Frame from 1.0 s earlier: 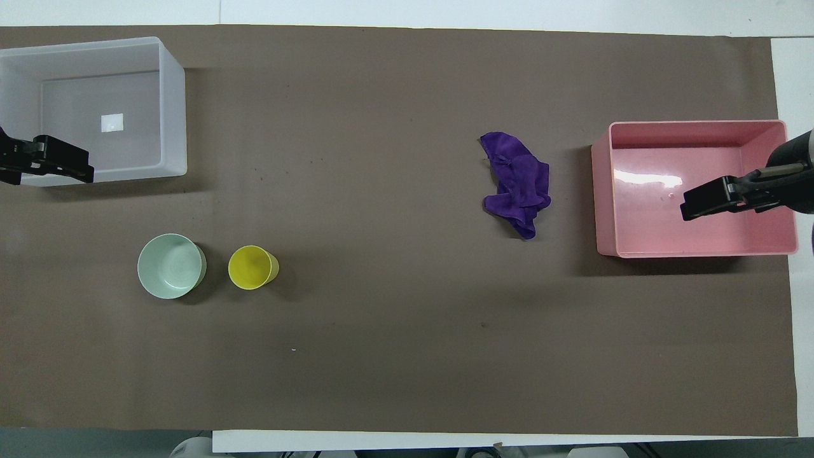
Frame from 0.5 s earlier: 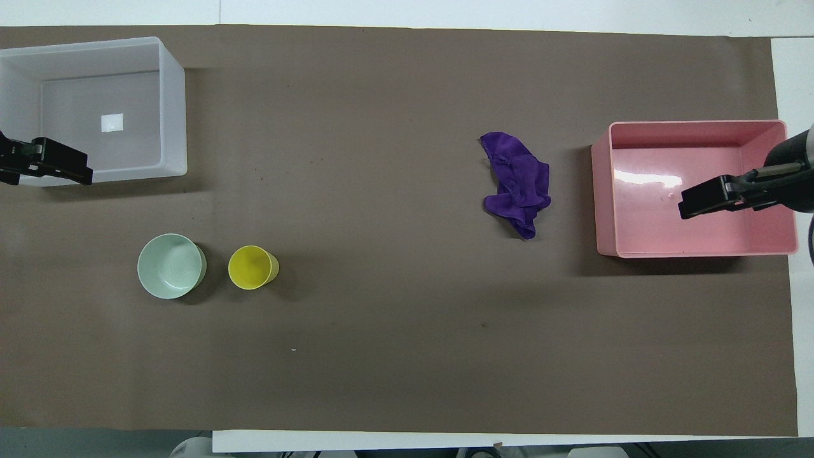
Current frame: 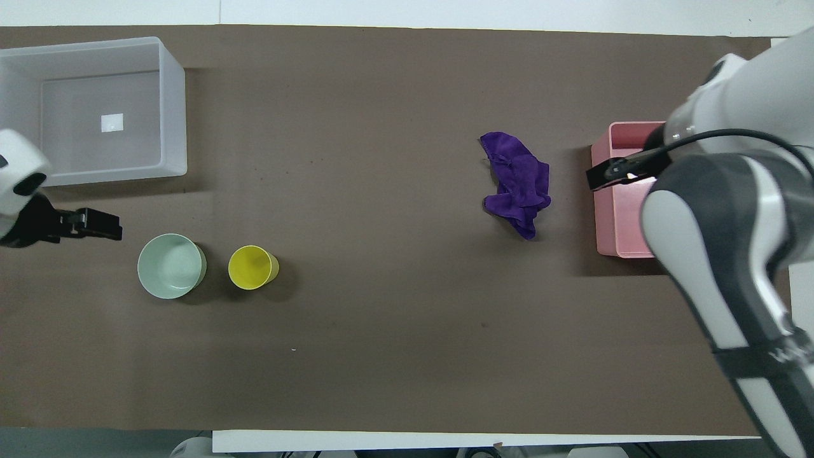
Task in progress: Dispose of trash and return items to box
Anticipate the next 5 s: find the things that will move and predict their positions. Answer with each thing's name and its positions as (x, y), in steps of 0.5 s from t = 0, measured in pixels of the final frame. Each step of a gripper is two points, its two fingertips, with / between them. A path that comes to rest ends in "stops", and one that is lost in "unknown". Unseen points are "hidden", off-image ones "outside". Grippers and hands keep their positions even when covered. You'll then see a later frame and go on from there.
pale green bowl: (172, 266) (172, 266) (172, 268) (168, 272) (127, 205) (106, 125) (123, 113) (125, 121) stops
purple cloth: (516, 183) (516, 183) (516, 183) (523, 175) (576, 165) (645, 181) (662, 205) (648, 204) stops
robot's left gripper: (114, 232)/(56, 235) (161, 283)/(112, 286) (170, 286)/(141, 288) (150, 275)/(147, 276) (85, 202)/(81, 202) (80, 119)/(76, 120) (102, 126)/(98, 127) (100, 113)/(65, 122) (161, 182)/(105, 189) (234, 273)/(185, 281) (244, 271)/(219, 276)
robot's right gripper: (651, 172)/(596, 184) (566, 176)/(521, 187) (537, 185)/(509, 191) (528, 181)/(521, 182) (583, 164)/(576, 164) (672, 185)/(664, 185) (671, 215)/(665, 215) (671, 213)/(651, 213) (698, 197)/(649, 200) (712, 213)/(656, 220) (755, 231)/(692, 240)

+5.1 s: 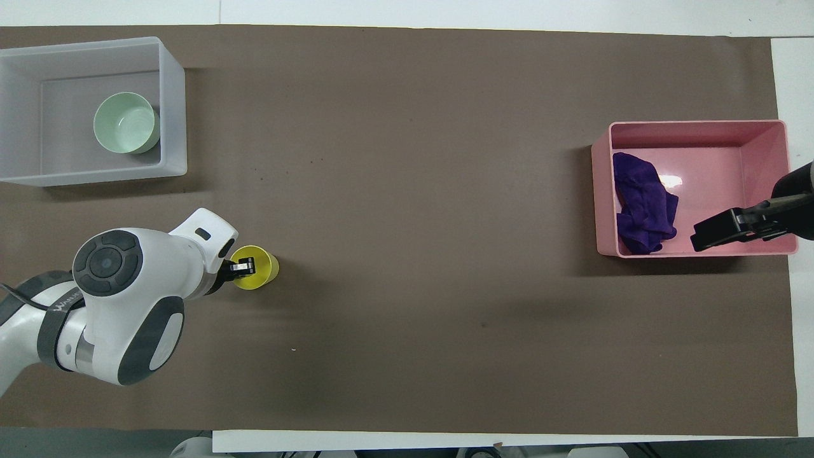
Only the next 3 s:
yellow cup: (253, 267) (216, 212) (112, 117) (114, 118) (118, 129) stops
robot's left gripper: (241, 271)/(224, 274) (199, 218)/(197, 218) (88, 127)/(86, 128) (96, 128)/(94, 129) (100, 113)/(73, 128) (33, 129)/outside (42, 174)/outside
robot's right gripper: (760, 233)/(696, 243) (759, 226)/(693, 238) (758, 219)/(692, 231) (757, 212)/(692, 224) (757, 212)/(691, 224) (754, 210)/(689, 222) (750, 210)/(686, 221)

